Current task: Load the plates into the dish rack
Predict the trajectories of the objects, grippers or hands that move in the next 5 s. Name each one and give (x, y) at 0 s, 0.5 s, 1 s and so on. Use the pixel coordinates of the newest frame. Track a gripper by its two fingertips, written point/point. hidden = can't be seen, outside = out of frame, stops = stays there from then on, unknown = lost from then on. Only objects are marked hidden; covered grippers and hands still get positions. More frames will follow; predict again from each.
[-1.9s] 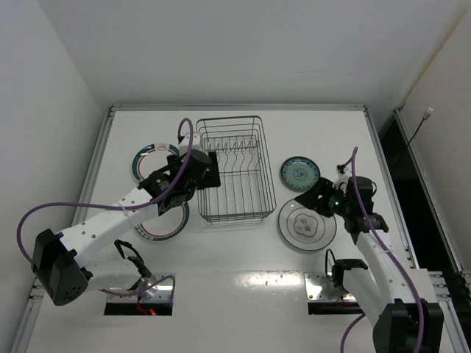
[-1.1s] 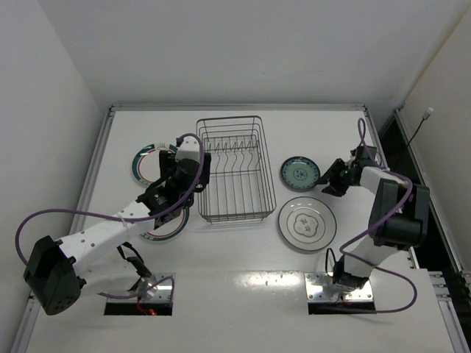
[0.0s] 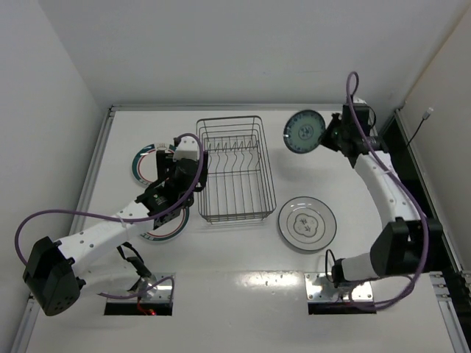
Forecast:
small teal patterned plate: (304, 132) (265, 123) (256, 140) (254, 152) (258, 159) (259, 161) (259, 163) (260, 176) (261, 192) stops
white plate with thin dark rim: (307, 224) (307, 224) (307, 224) (307, 224) (307, 224) (307, 223) (305, 220) (326, 184) (297, 138) (259, 130) (257, 134)
robot's right gripper: (320, 138)/(320, 138) (275, 127)/(275, 127) (271, 137)/(271, 137) (261, 153)/(261, 153) (317, 144)/(334, 150) (331, 221)/(343, 231) (324, 232)/(324, 233) (353, 193)/(353, 193) (322, 134)/(322, 134) (273, 130)/(274, 130) (270, 127)/(270, 127)

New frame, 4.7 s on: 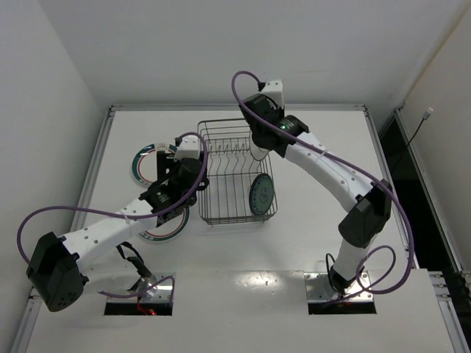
small teal patterned plate: (261, 194) (261, 194) (262, 194) (263, 195) (263, 195) (263, 195) (264, 194) (266, 187) (266, 161) (265, 149) (262, 151)
white plate with thin dark rim: (260, 131) (254, 137) (249, 143) (248, 148) stops
robot's right gripper: (275, 124)/(275, 124) (266, 129)/(266, 129) (255, 136)/(255, 136) (253, 143)/(266, 140) (279, 177)/(289, 175) (271, 184)/(279, 183) (271, 187)/(272, 187) (277, 177)/(277, 177) (276, 146)/(276, 146) (278, 138)/(278, 138) (270, 142)/(270, 142)

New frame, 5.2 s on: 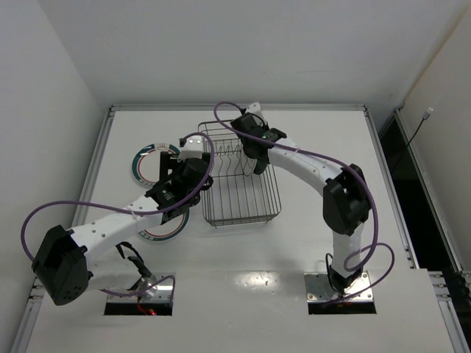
plate with green and red rim: (158, 165) (158, 165) (158, 165) (157, 165) (154, 166) (148, 169) (151, 164) (157, 139) (191, 100) (228, 119) (235, 135)
robot's left gripper: (168, 164)/(193, 164) (167, 167)/(193, 167) (161, 166)/(187, 164) (163, 163)/(185, 159) (173, 169)/(178, 168) (168, 165)/(169, 165) (163, 145)/(163, 145) (162, 121)/(162, 121) (190, 86)/(190, 86) (218, 105)/(218, 105) (225, 122)/(225, 122)
robot's right gripper: (269, 143)/(269, 143) (263, 141)/(271, 140) (284, 156)/(292, 156) (281, 163)/(288, 164) (283, 160)/(290, 162) (284, 159)/(291, 161) (285, 159)/(292, 161) (285, 161)/(292, 163) (287, 164)/(294, 166) (291, 164)/(298, 166) (295, 166)/(302, 168)

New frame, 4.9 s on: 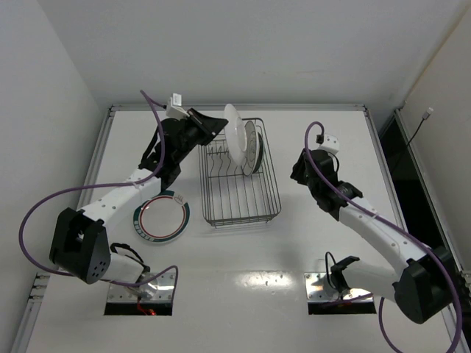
plate with green and red rim: (235, 135) (235, 142) (234, 148) (239, 150) stops
plate with green and red rim: (161, 215) (161, 215) (161, 215) (161, 215) (161, 215) (161, 215) (161, 215) (159, 216) (150, 220) (140, 215) (173, 131)
robot's left gripper: (225, 120)/(225, 120) (224, 126)/(224, 126) (226, 133)/(226, 133) (234, 137)/(244, 132) (206, 137)/(233, 131) (161, 204)/(186, 196) (165, 214)/(189, 207) (165, 217)/(187, 212) (169, 210)/(176, 208) (161, 205)/(163, 205) (178, 108)/(178, 108)

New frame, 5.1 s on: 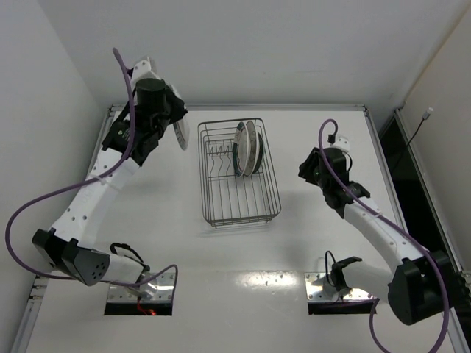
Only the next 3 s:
plate with green and red rim: (178, 118) (215, 121) (226, 131) (226, 143) (229, 149) (234, 150) (234, 150)
robot's left gripper: (181, 102)/(181, 102) (215, 108)/(215, 108) (221, 118)/(221, 118) (220, 130)/(220, 130) (222, 137)/(235, 130) (205, 134)/(229, 128) (141, 165)/(170, 158)

